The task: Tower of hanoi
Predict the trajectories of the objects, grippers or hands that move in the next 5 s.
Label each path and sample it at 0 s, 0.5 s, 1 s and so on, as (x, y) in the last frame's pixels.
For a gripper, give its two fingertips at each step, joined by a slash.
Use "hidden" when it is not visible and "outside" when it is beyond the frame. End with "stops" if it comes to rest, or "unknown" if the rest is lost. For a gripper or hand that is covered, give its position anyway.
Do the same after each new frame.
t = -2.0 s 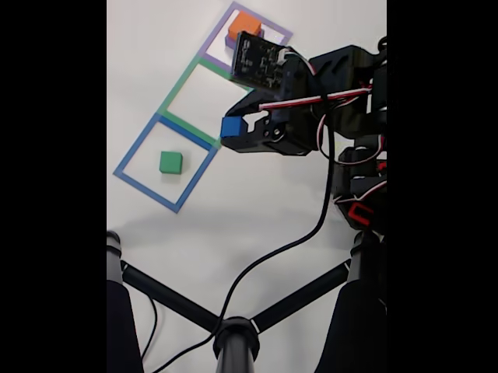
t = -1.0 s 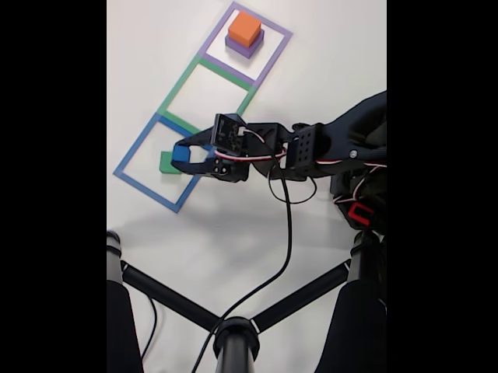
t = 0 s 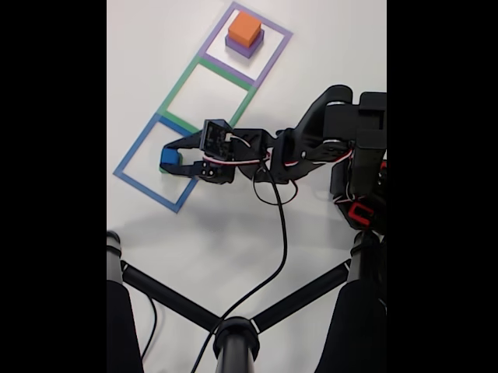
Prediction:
black robot gripper: (165, 147)/(161, 166) (164, 147)/(159, 167) (160, 141)/(154, 171) (169, 117)/(165, 136) (232, 65)/(226, 78) (293, 23)/(284, 33) (315, 16)/(294, 29) (309, 23)/(269, 45) (298, 24)/(250, 52) (284, 24)/(239, 55) (275, 21)/(232, 52)

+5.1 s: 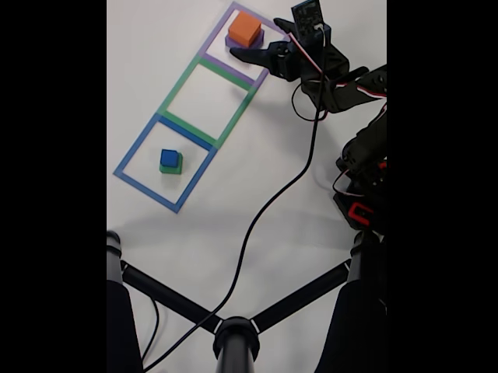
orange block: (244, 29) (244, 29) (244, 29) (244, 29) (244, 29) (243, 29) (240, 24) (236, 17) (247, 17) (266, 41) (268, 63)
black robot gripper: (274, 20)/(230, 51) (268, 17)/(226, 47) (264, 16)/(222, 45) (261, 17)/(220, 47) (258, 18)/(220, 45) (256, 21)/(225, 40) (254, 17)/(225, 34) (251, 12)/(224, 29) (261, 11)/(235, 31) (281, 30)/(255, 60) (282, 47)/(257, 83)

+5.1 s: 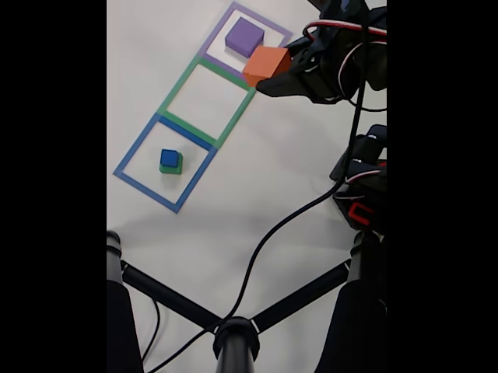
orange block: (267, 67) (250, 78) (234, 88) (220, 95) (214, 95) stops
black robot gripper: (282, 50)/(257, 87) (264, 63)/(241, 96) (246, 77)/(226, 104) (232, 84)/(213, 109) (226, 85)/(207, 109) (224, 86)/(206, 111) (223, 86)/(204, 113) (221, 79)/(202, 105) (221, 72)/(207, 90) (237, 75)/(233, 84) (266, 92)/(262, 103)

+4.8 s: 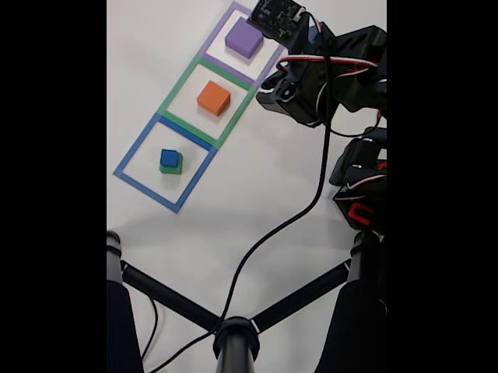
black robot gripper: (261, 85)/(257, 96) (274, 103)/(271, 114) (245, 113)/(237, 149) (207, 120)/(197, 164) (198, 127)/(188, 172) (190, 130)/(180, 174) (173, 134)/(165, 176) (167, 143)/(161, 186) (166, 144)/(161, 182) (166, 146)/(160, 178) (166, 146)/(162, 166)

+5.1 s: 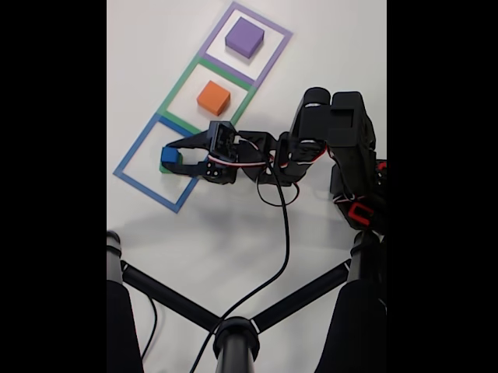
small blue cube: (170, 155) (162, 149) (168, 101) (230, 38) (272, 5) (281, 1) (275, 4) (263, 13) (253, 22) (247, 23) (247, 28)
black robot gripper: (166, 146)/(162, 163) (158, 140)/(154, 158) (167, 89)/(160, 112) (232, 28)/(217, 50) (275, 0)/(262, 12) (286, 0)/(271, 5) (282, 1)/(265, 7) (269, 6)/(252, 16) (258, 14)/(243, 25) (254, 16)/(237, 26) (254, 19)/(235, 30)

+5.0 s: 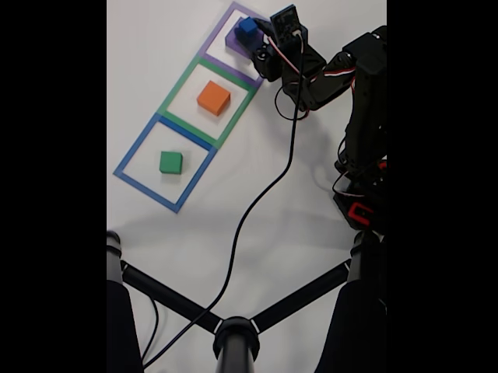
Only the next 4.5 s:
black robot gripper: (254, 19)/(235, 30) (254, 18)/(226, 35) (262, 12)/(247, 23) (273, 50)/(264, 61) (267, 83)/(261, 100) (234, 107)/(226, 139) (206, 128)/(197, 173) (201, 137)/(193, 180) (186, 138)/(180, 189) (177, 139)/(172, 193)

